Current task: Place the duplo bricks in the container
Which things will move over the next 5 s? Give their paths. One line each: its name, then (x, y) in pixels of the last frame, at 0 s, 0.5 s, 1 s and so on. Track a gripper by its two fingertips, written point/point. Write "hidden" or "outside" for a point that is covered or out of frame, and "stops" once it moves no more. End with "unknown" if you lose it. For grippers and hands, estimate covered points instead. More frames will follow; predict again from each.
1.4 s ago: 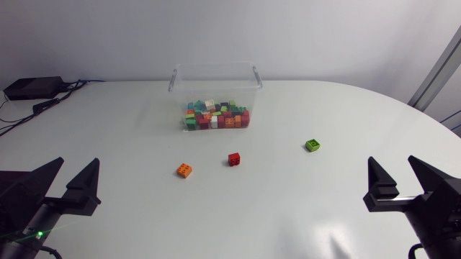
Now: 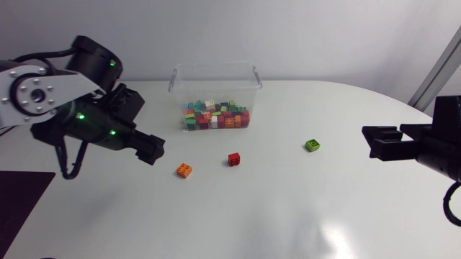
orange duplo brick: (184, 170) (184, 171) (184, 171) (184, 171) (185, 165) (185, 148) (186, 115) (187, 87) (192, 74) (199, 89) (199, 116)
lime green duplo brick: (313, 145) (313, 145) (313, 145) (313, 145) (313, 145) (313, 145) (313, 145) (313, 145) (315, 142) (307, 127) (284, 97)
robot's left gripper: (135, 145)/(163, 158) (159, 155)/(181, 168) (168, 162)/(187, 175) (177, 167)/(189, 177) (183, 172)/(191, 177) (182, 149)/(190, 154) (181, 111)/(190, 117) (181, 84)/(190, 87) (186, 71)/(195, 73) (190, 69)/(202, 71) (166, 66)/(193, 72)
robot's right gripper: (357, 132)/(397, 131) (351, 131)/(383, 127) (339, 130)/(366, 122) (331, 128)/(355, 121) (319, 129)/(340, 123) (310, 139)/(329, 130) (306, 145)/(322, 137) (305, 147)/(316, 142) (310, 151)/(317, 147) (300, 131)/(307, 127) (279, 98)/(288, 94)

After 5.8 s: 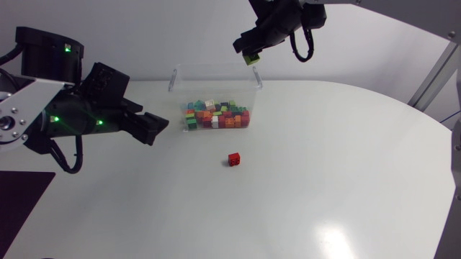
lime green duplo brick: (251, 58) (241, 46) (237, 66) (232, 86) (228, 102) hidden hidden hidden hidden (228, 102) (228, 102)
red duplo brick: (234, 159) (234, 159) (234, 159) (234, 159) (234, 159) hidden (234, 159) hidden hidden (232, 124) (223, 95)
robot's left gripper: (143, 111)/(170, 127) (144, 123)/(170, 141) (150, 133)/(175, 153) (181, 145)/(199, 168) (203, 143)/(217, 166) (222, 150)/(232, 172) (226, 150)/(235, 168) (229, 156)/(235, 169) (228, 161)/(231, 168) (231, 127)/(235, 134) (218, 97)/(223, 103)
robot's right gripper: (243, 57)/(252, 53) (233, 44)/(242, 41) (225, 47)/(235, 44) (242, 31)/(271, 23) (279, 40)/(314, 31) (322, 71)/(359, 62) (339, 98)/(378, 89) (354, 116)/(395, 107) (361, 129)/(403, 120) (373, 128)/(420, 121) (371, 146)/(418, 140)

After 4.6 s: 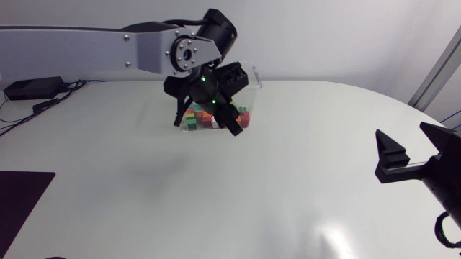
red duplo brick: (233, 116) (221, 90) (213, 71) (213, 54) (216, 83) (217, 107) stops
robot's left gripper: (228, 118)/(232, 125) (216, 93)/(221, 98) (208, 73)/(215, 77) (209, 62)/(215, 65) (206, 63)/(220, 69) (170, 46)/(196, 55) (122, 54)/(154, 64) (77, 75)/(116, 88) (53, 110)/(98, 124) (56, 145)/(98, 152) unknown
robot's right gripper: (370, 134)/(416, 127) (369, 150)/(416, 144) (371, 159)/(420, 151) (364, 168)/(410, 160) (361, 168)/(407, 159) (358, 173)/(402, 164) (359, 173)/(403, 164) (355, 173)/(398, 165) (355, 172)/(399, 165) (358, 165)/(400, 162) unknown

